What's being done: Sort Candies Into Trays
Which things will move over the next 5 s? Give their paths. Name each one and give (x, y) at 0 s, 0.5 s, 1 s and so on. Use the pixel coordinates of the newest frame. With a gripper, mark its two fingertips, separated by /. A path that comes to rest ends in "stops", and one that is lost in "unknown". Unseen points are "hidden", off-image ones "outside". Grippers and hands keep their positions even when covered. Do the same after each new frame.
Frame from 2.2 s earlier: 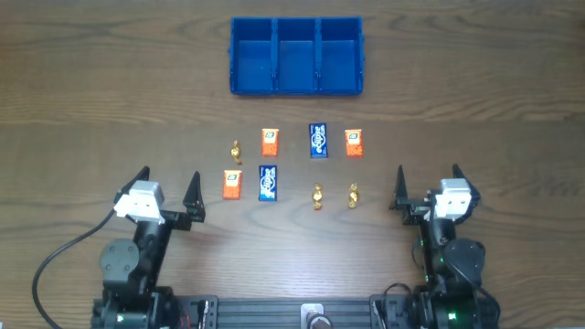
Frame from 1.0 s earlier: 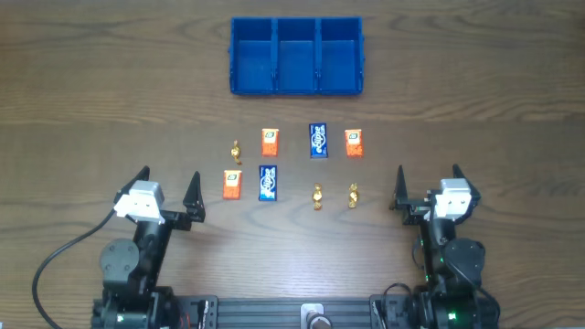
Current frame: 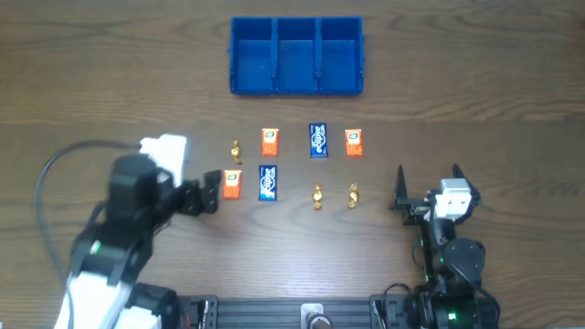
orange Tic Tac packet: (232, 185) hidden hidden hidden hidden hidden (257, 54) (258, 65) stops
robot's left gripper: (182, 156)/(227, 168) (224, 180)/(263, 183) (223, 179)/(257, 180) (231, 177)/(247, 177) (242, 117)/(257, 117) (251, 21)/(267, 21) (247, 24)/(266, 24) (258, 63)/(290, 64) (269, 132)/(296, 134) (270, 141)/(295, 143) (277, 138)/(290, 139)

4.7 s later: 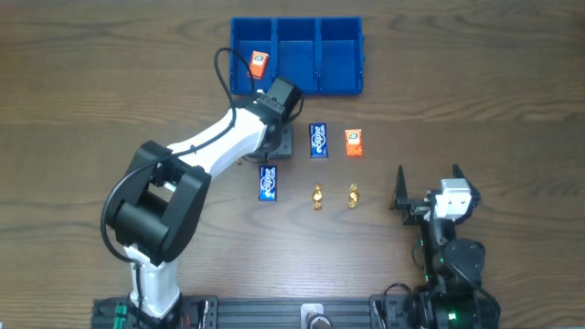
orange Tic Tac packet: (354, 143) (354, 143) (354, 143) (354, 143) (354, 143) (354, 143) (354, 143) hidden hidden (243, 64) (243, 63)
robot's left gripper: (273, 143)/(288, 144) (273, 118)/(286, 118) (244, 33)/(259, 32) (243, 38)/(273, 37) (351, 90)/(383, 95) (348, 137)/(375, 139) (356, 142)/(370, 143) (342, 104)/(356, 104) (255, 32)/(270, 31) (246, 39)/(269, 38) (249, 31)/(281, 31)

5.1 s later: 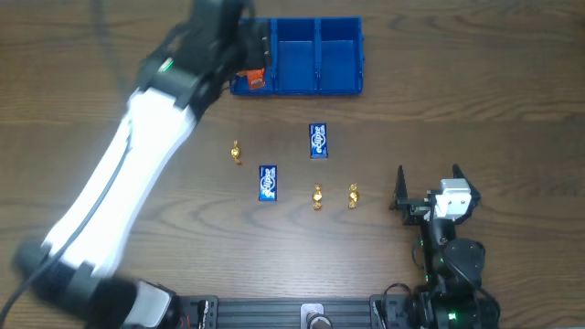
robot's left gripper: (237, 26)/(273, 25) (129, 105)/(176, 103) (124, 153)/(175, 154) (138, 165)/(186, 165) stops
robot's right gripper: (402, 167)/(452, 165) (402, 167)/(452, 165) (402, 167)/(452, 165) (402, 167)/(452, 165) (402, 167)/(452, 165) (402, 165)/(453, 163) (387, 123)/(438, 120) (257, 159)/(302, 152) (254, 190)/(296, 191) (261, 185)/(284, 185) (263, 184)/(276, 184)

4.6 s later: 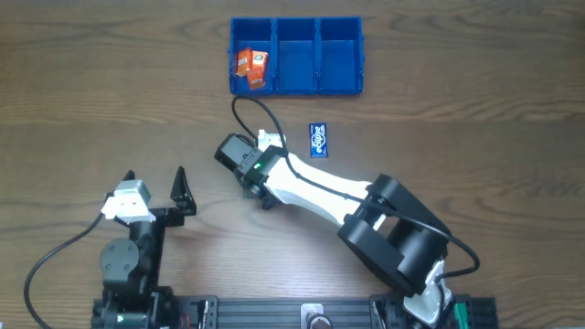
robot's right gripper: (261, 184)/(282, 184) (263, 184)/(277, 184) (294, 41)/(311, 42) (292, 51)/(307, 52) (282, 51)/(315, 52) (302, 129)/(335, 129) (305, 141)/(334, 142) (310, 140)/(322, 141) (283, 20)/(298, 20) (293, 39)/(306, 39) (282, 40)/(310, 40)

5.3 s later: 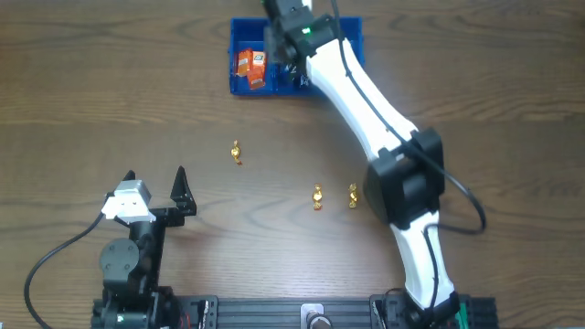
gold-wrapped candy: (236, 152) (236, 152) hidden hidden hidden hidden hidden hidden hidden (335, 69) (335, 69)
robot's right gripper: (273, 44)/(303, 43) (230, 137)/(258, 131) (225, 156)/(248, 152) (232, 153)/(238, 152) (258, 86)/(265, 86) (344, 31)/(350, 32) (336, 47)/(346, 48) (323, 63)/(346, 64) (309, 171)/(332, 171) (310, 190)/(332, 191) (307, 193)/(326, 194)

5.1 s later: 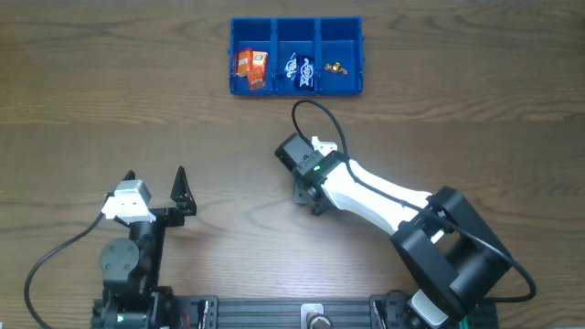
gold-wrapped candy: hidden hidden (353, 196) (353, 196) (353, 196) (353, 196) (353, 196) (352, 196) hidden hidden (344, 71)
robot's right gripper: (310, 192)/(323, 194) (315, 194)/(319, 194) (329, 122)/(334, 122) (339, 40)/(344, 40) (332, 49)/(349, 49) (351, 140)/(372, 141) (342, 192)/(362, 192) (348, 195)/(359, 196) (345, 184)/(351, 184) (347, 17)/(354, 18) (326, 36)/(368, 38)

